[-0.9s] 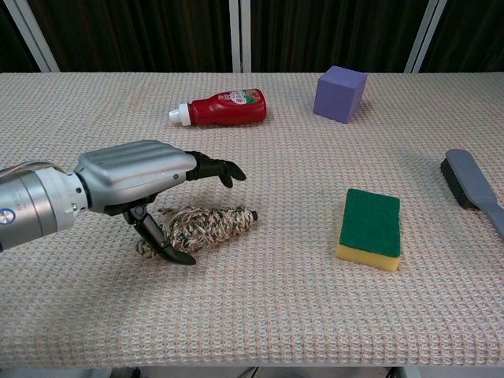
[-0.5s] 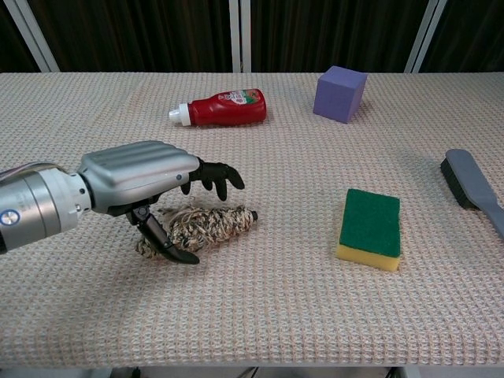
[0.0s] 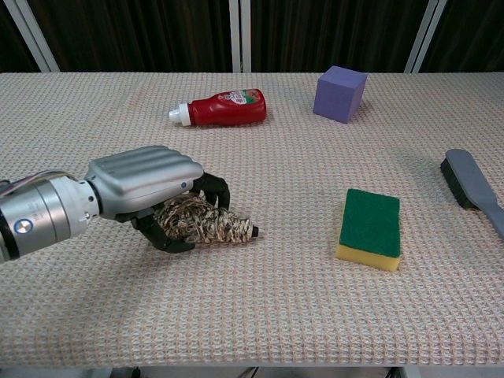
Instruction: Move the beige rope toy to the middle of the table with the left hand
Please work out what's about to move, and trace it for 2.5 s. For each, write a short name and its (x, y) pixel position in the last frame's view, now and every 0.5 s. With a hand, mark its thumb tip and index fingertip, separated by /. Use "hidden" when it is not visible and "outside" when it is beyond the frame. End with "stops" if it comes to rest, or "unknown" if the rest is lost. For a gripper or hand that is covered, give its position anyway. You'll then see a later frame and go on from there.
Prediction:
beige rope toy: (198, 223) (203, 190) (257, 94) (296, 123) (301, 148) (301, 148)
left robot hand: (194, 246)/(224, 213) (205, 217)/(229, 180) (264, 117)/(280, 80) (301, 141)/(317, 105) (281, 147)/(307, 79) (201, 93)/(228, 6)

